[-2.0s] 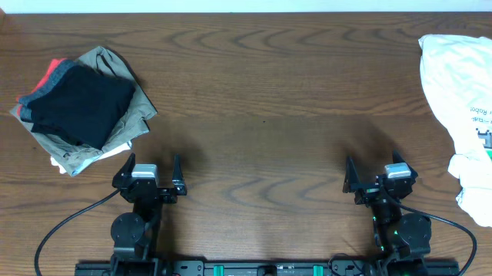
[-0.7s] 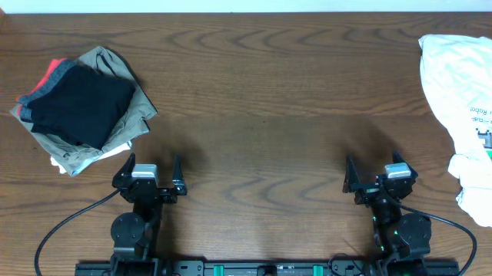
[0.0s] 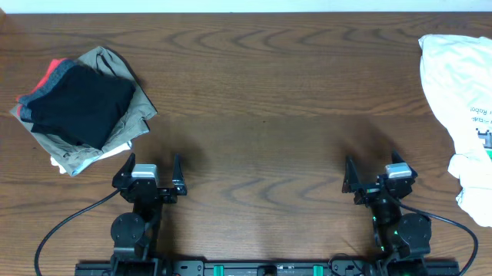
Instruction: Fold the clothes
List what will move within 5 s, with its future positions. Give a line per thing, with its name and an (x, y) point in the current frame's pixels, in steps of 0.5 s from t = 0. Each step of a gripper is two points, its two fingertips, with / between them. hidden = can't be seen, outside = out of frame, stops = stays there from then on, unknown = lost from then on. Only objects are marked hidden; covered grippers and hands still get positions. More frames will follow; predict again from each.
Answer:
white printed T-shirt: (469, 121) (469, 121) (469, 121) (469, 121) (469, 121) (468, 120) (463, 116) (428, 117) (362, 125) (354, 126) (354, 126)
robot's left gripper: (134, 155)/(176, 157) (127, 162)/(169, 161) (128, 152)/(170, 149) (129, 152)/(171, 150) (130, 156)/(172, 153) (131, 156)/(173, 154) (131, 156)/(173, 154) (131, 156)/(173, 154) (131, 157)/(173, 154) (147, 148)/(186, 150) (218, 119)/(247, 119)
robot's right gripper: (348, 158)/(390, 152) (365, 162)/(409, 162) (374, 147)/(419, 153) (450, 154)/(482, 179) (448, 159)/(471, 180) (453, 166)/(460, 172) (453, 161)/(453, 161) (379, 86)/(379, 86) (298, 70)/(315, 67) (366, 122)/(392, 126) (383, 140)/(410, 150)

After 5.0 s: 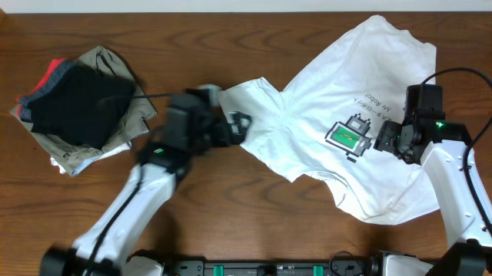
white printed T-shirt: (354, 126) (354, 126) (352, 127) (351, 127) (351, 127) (351, 127) (335, 123) (310, 116) (286, 110) (271, 107) (271, 107)
robot's left gripper: (225, 121)/(254, 121) (267, 148)/(293, 139) (261, 143)/(283, 128) (206, 85)/(225, 68) (243, 152)/(267, 133) (249, 146)/(260, 134) (251, 137)/(251, 137) (191, 62)/(192, 61) (205, 123)/(232, 105) (212, 157)/(246, 143) (200, 181)/(234, 166)

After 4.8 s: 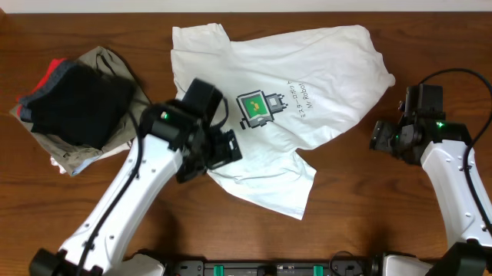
white printed T-shirt: (271, 107) (271, 107) (271, 107) (271, 106) (263, 106) (254, 105) (253, 105) (256, 110) (261, 116) (264, 119) (271, 121)
robot's left gripper: (200, 171)/(237, 157) (210, 192)/(240, 176) (220, 191)/(245, 174) (241, 190)/(245, 187) (207, 170)/(207, 170) (195, 165)/(196, 165) (195, 167)/(195, 167) (190, 166)/(191, 166) (190, 161)/(190, 160) (185, 155)/(186, 154) (188, 148)/(188, 147)
robot's right gripper: (375, 140)/(404, 150) (375, 141)/(404, 151) (374, 142)/(404, 153) (374, 142)/(404, 153) (374, 141)/(404, 152) (361, 119)/(388, 127) (346, 106)/(364, 111) (367, 132)/(367, 132) (389, 145)/(389, 145) (379, 130)/(380, 130) (380, 145)/(380, 145)

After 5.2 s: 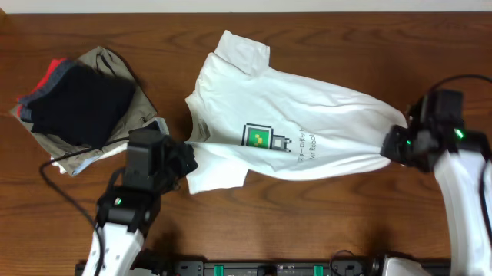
white printed T-shirt: (275, 124) (275, 149) (277, 147) (283, 142) (288, 137) (288, 137) (290, 139) (295, 143) (299, 141) stops
robot's left gripper: (190, 147)/(191, 146) (177, 156)/(177, 156) (178, 115)/(178, 115) (201, 119)/(201, 119) (201, 121)/(202, 121) (201, 123)/(202, 123) stops
robot's right gripper: (390, 150)/(390, 150) (403, 168)/(403, 168) (393, 122)/(396, 124) (369, 129)/(376, 132) (345, 154)/(354, 154) (350, 148)/(360, 149) (354, 150)/(354, 150) (376, 132)/(376, 132) (375, 126)/(381, 127) (369, 145)/(378, 146) (362, 152)/(368, 152)

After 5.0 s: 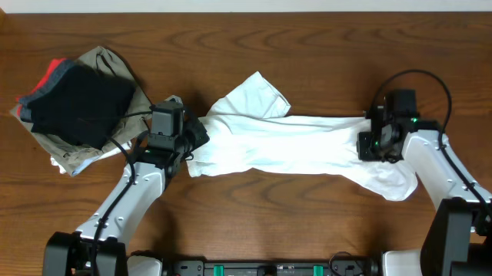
robot's right gripper: (362, 152)/(368, 152) (360, 143)/(368, 143) (360, 146)/(360, 146) (390, 127)/(390, 127) (434, 132)/(434, 132) (435, 136)/(435, 136) (425, 144)/(432, 146) (411, 171)/(418, 174) (402, 174)/(415, 176) (412, 176)/(432, 174) (413, 182)/(431, 177)

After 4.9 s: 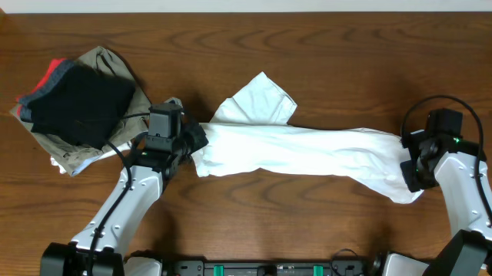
white printed T-shirt: (304, 146) (304, 146) (304, 146) (304, 146) (302, 144) (315, 135) (332, 125) (318, 125) (312, 81) (310, 48) (296, 88)
robot's left gripper: (200, 129)/(201, 129) (200, 129)/(201, 129) (200, 129)/(201, 129) (200, 129)/(201, 129) (199, 125)/(200, 125) (185, 98)/(186, 98) (150, 84)/(151, 85) (159, 69)/(160, 69) (204, 16)/(204, 16) outside (195, 132)/(196, 132)
robot's right gripper: (413, 182)/(431, 177) (410, 181)/(428, 175) (411, 175)/(424, 171) (411, 170)/(417, 168) (411, 163)/(411, 163) (456, 105)/(456, 105) outside outside (449, 52)/(449, 52) outside (439, 132)/(439, 132)

